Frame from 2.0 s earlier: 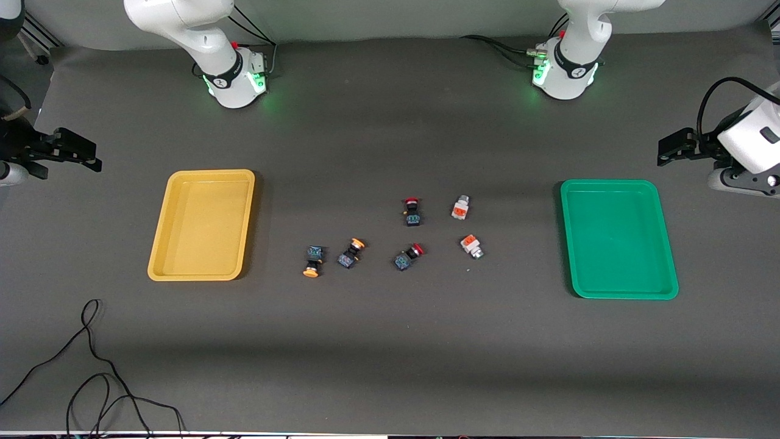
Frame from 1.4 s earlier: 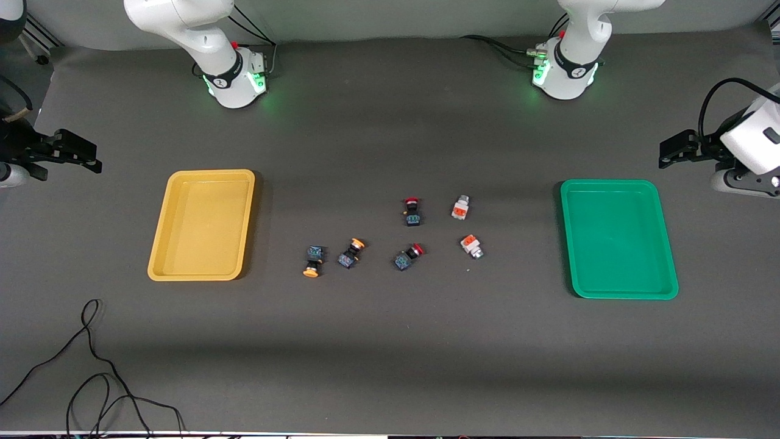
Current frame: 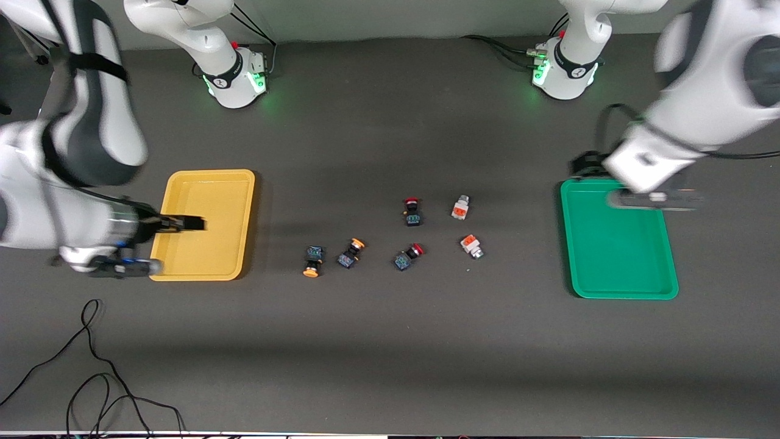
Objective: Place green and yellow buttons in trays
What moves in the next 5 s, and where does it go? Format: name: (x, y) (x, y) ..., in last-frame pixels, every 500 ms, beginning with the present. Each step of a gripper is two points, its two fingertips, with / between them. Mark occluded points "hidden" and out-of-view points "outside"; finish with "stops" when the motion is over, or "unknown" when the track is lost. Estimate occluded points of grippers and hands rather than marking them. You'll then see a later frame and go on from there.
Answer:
yellow-capped black button: (313, 261) (313, 261) (313, 261) (309, 262) (296, 263) (247, 258) (198, 254) (180, 256) stops
white and orange button: (461, 207) (461, 207) (461, 207) hidden hidden hidden hidden (590, 210) (605, 231) (595, 235) (595, 235)
robot's left gripper: (579, 179)/(625, 180) (463, 175)/(502, 172) (448, 182)/(485, 184) (446, 198)/(478, 201) (449, 208)/(474, 211) (455, 213)/(468, 214) (476, 213)/(492, 211) (587, 217)/(604, 216) (604, 238)/(620, 237) (591, 241)/(619, 241) (636, 243)/(678, 242)
robot's right gripper: (166, 226)/(203, 225) (248, 244)/(282, 248) (287, 256)/(317, 265) (301, 263)/(323, 270) (286, 267)/(297, 270) (167, 239)/(180, 240) (159, 250)/(170, 251) (174, 263)/(185, 264) (141, 259)/(172, 259) (94, 235)/(130, 233) (188, 221)/(225, 228)

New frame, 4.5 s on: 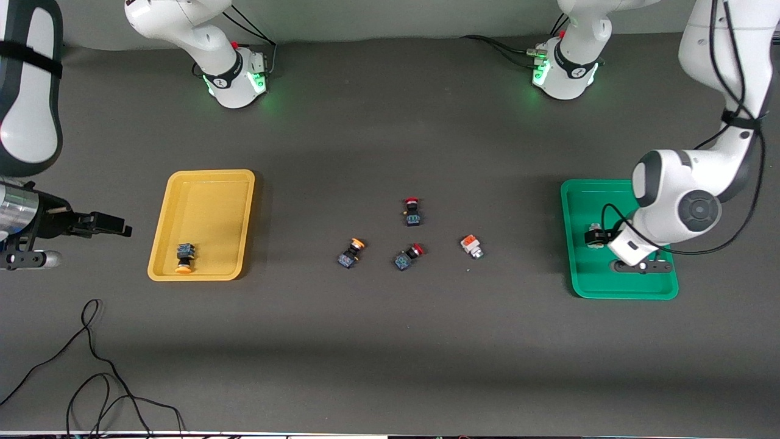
yellow-capped black button: (351, 252) (351, 252) (351, 252) (348, 252) (338, 250) (327, 249) (307, 246) (259, 239) (215, 233) stops
white and orange button: (472, 246) (472, 246) (472, 246) (472, 246) hidden hidden hidden hidden (622, 231) (630, 235) (639, 238)
robot's left gripper: (591, 241)/(620, 241) (636, 243)/(678, 242) (542, 245)/(581, 239) (467, 241)/(498, 223) (463, 253)/(489, 233) (462, 255)/(481, 241) (466, 254)/(477, 246) (508, 243)/(522, 236) (621, 233)/(638, 229) (647, 243)/(662, 242) (634, 241)/(651, 239)
robot's right gripper: (94, 234)/(130, 233) (191, 221)/(229, 228) (295, 224)/(329, 233) (335, 238)/(364, 249) (339, 252)/(367, 263) (343, 257)/(355, 262) (291, 249)/(306, 255) (216, 243)/(230, 246) (205, 235)/(224, 237) (167, 236)/(202, 240) (116, 216)/(158, 218)

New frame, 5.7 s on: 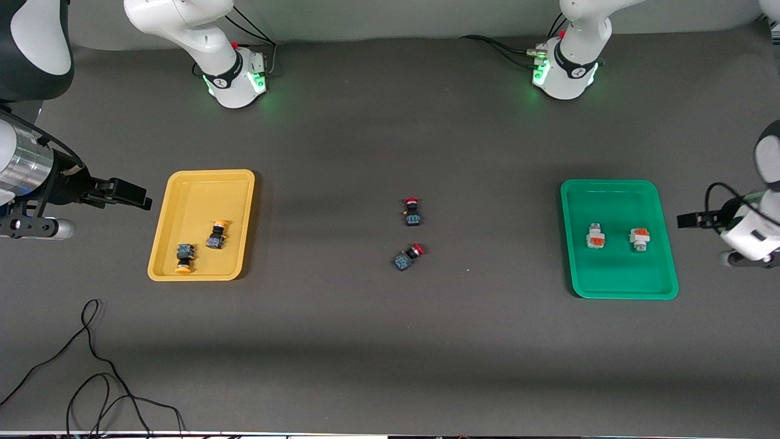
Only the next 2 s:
robot's left gripper: (683, 223)/(726, 221) (680, 189)/(728, 190) (646, 166)/(696, 168) stops
robot's right gripper: (107, 203)/(149, 205) (107, 203)/(149, 205) (104, 203)/(146, 205) (98, 195)/(140, 196) (99, 190)/(142, 191)

